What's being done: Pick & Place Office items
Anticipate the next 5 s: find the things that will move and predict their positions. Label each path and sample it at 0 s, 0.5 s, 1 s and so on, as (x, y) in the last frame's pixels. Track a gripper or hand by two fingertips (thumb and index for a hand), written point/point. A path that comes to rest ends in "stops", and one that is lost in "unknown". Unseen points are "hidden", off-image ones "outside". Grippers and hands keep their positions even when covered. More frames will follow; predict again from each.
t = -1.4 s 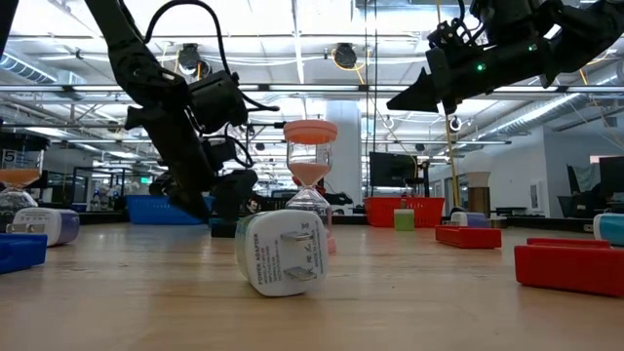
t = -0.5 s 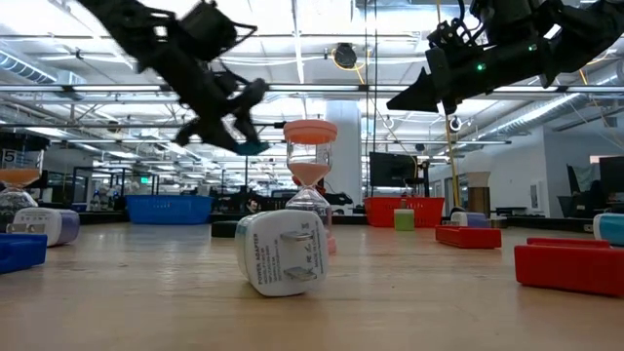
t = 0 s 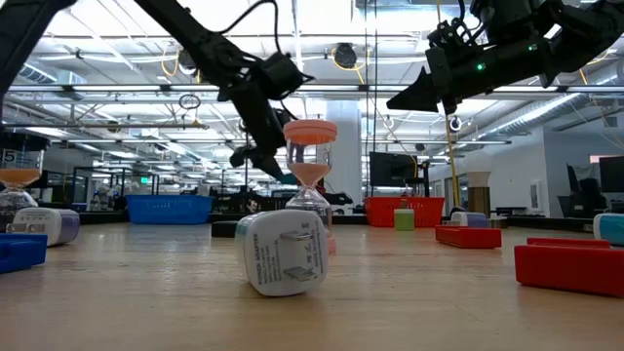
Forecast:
robot's left gripper: (289, 183)/(303, 180) (279, 205)/(294, 203) (276, 206)/(293, 203) (284, 180)/(299, 176) (284, 155)/(285, 154) (285, 201)/(285, 201) (292, 199)/(292, 199) (295, 200)/(295, 200) (293, 154)/(294, 154) (267, 143)/(267, 142) (239, 148)/(239, 147)
robot's right gripper: (388, 101)/(388, 101) (388, 100)/(388, 100) (388, 100)/(388, 100) (388, 100)/(388, 100) (388, 99)/(388, 99) (387, 96)/(387, 96) (387, 97)/(387, 97) (387, 97)/(387, 97) (388, 98)/(388, 98) (390, 108)/(390, 108) (405, 132)/(409, 134)

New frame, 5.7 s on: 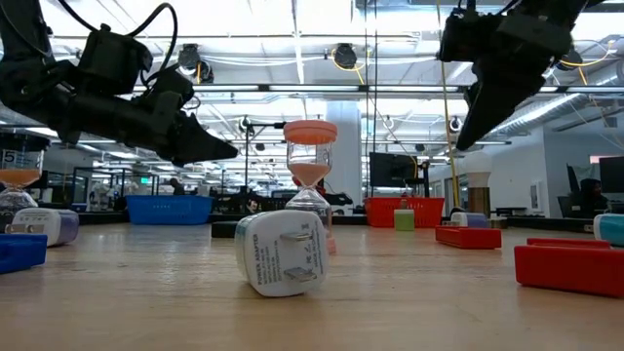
red stapler: (468, 237) (468, 237) (468, 237) (468, 237) (466, 236) (434, 194) (390, 172) (344, 158) (307, 151) (303, 173) (304, 178)
human hand: outside outside outside outside outside outside outside outside outside (346, 0)/(396, 67) (351, 14)/(409, 93)
robot's right gripper: (464, 136)/(459, 144) (485, 179)/(460, 173) (489, 219)/(460, 208) (487, 242)/(458, 229) (483, 245)/(459, 236) (450, 202)/(433, 199) (360, 158)/(361, 156) (306, 131)/(317, 132) (297, 158)/(307, 157) (299, 189)/(305, 186) (301, 192)/(307, 189)

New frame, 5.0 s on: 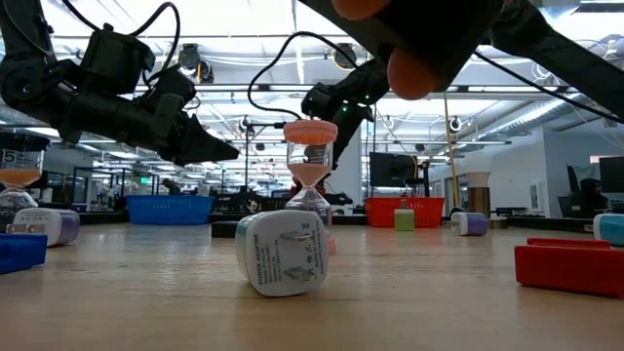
human hand: (351, 14)/(409, 93) (343, 42)/(402, 121) (337, 60)/(402, 141) (335, 70)/(416, 159) (341, 0)/(376, 29) outside outside outside outside outside outside
robot's left gripper: (239, 154)/(239, 153) (239, 154)/(239, 153) (239, 154)/(239, 153) (239, 154)/(239, 153) (239, 154)/(239, 153) (239, 156)/(239, 155) (253, 155)/(253, 155) (271, 139)/(271, 138) (289, 164)/(289, 163) (302, 183)/(305, 183) (307, 202)/(301, 208)
robot's right gripper: (301, 192)/(307, 189) (298, 198)/(305, 196) (299, 197)/(306, 196) (298, 197)/(307, 197) (294, 188)/(303, 187) (308, 130)/(310, 131) (364, 99)/(364, 99) (394, 107)/(394, 107) (401, 119)/(402, 120) stops

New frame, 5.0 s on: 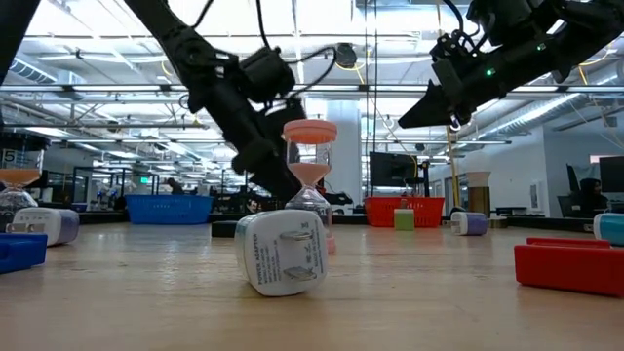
white and purple power adapter: hidden hidden (326, 173) (324, 153) (321, 138) (318, 136) (316, 138) (313, 147) (311, 165) (308, 202) hidden
robot's left gripper: (307, 202)/(301, 208) (320, 227)/(314, 233) (329, 198)/(327, 198) (334, 161)/(327, 152) (336, 144)/(327, 132) (337, 142)/(328, 130) (323, 149)/(312, 133) (260, 141)/(257, 138) (241, 151)/(241, 150) stops
robot's right gripper: (400, 118)/(402, 120) (400, 118)/(401, 119) (400, 119)/(402, 120) (382, 139)/(376, 130) (335, 148)/(325, 124) (319, 138)/(314, 126) (319, 140)/(315, 130) (313, 145)/(316, 142) (304, 197)/(309, 195) (301, 218)/(307, 215) (300, 219)/(306, 215)

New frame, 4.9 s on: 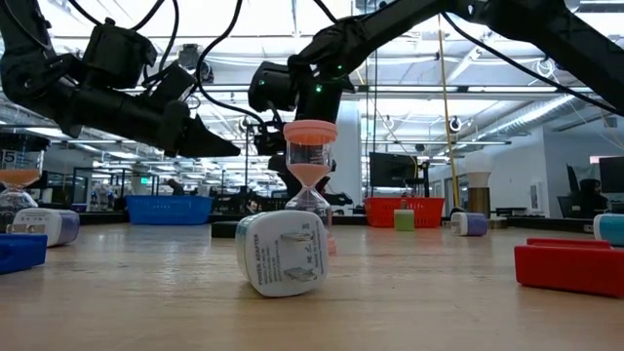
small dark office item: hidden hidden hidden hidden hidden hidden hidden hidden hidden (257, 160) (197, 154)
robot's left gripper: (241, 151)/(241, 151) (240, 153)/(240, 153) (239, 158)/(239, 158) (260, 137)/(261, 135) (276, 168)/(289, 161) (304, 181)/(332, 177) (292, 198)/(322, 194) (295, 214)/(326, 211) (298, 219)/(316, 219) (257, 158)/(267, 159) (199, 155)/(210, 155)
robot's right gripper: (300, 219)/(306, 215) (293, 204)/(301, 199) (324, 144)/(326, 144) (376, 119)/(376, 119) (396, 91)/(396, 91) (396, 96)/(396, 96) stops

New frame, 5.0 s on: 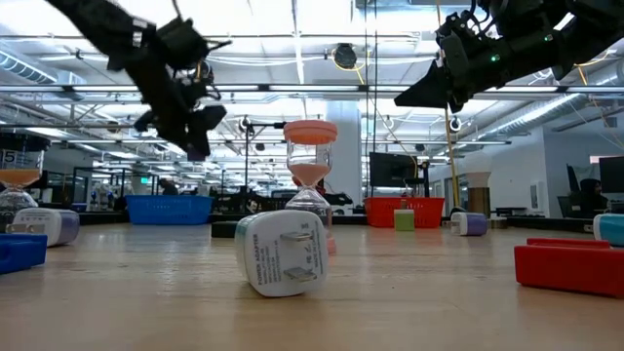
small dark office item: (197, 154) (181, 176) hidden hidden hidden hidden hidden hidden hidden hidden hidden
robot's left gripper: (199, 155)/(210, 155) (182, 178)/(192, 178) (170, 185)/(181, 185) (184, 195)/(195, 194) (184, 209)/(195, 208) (183, 214)/(195, 214) (183, 209)/(198, 209) (182, 202)/(197, 203) (197, 177)/(203, 179) (213, 140)/(214, 140) (235, 140)/(235, 140)

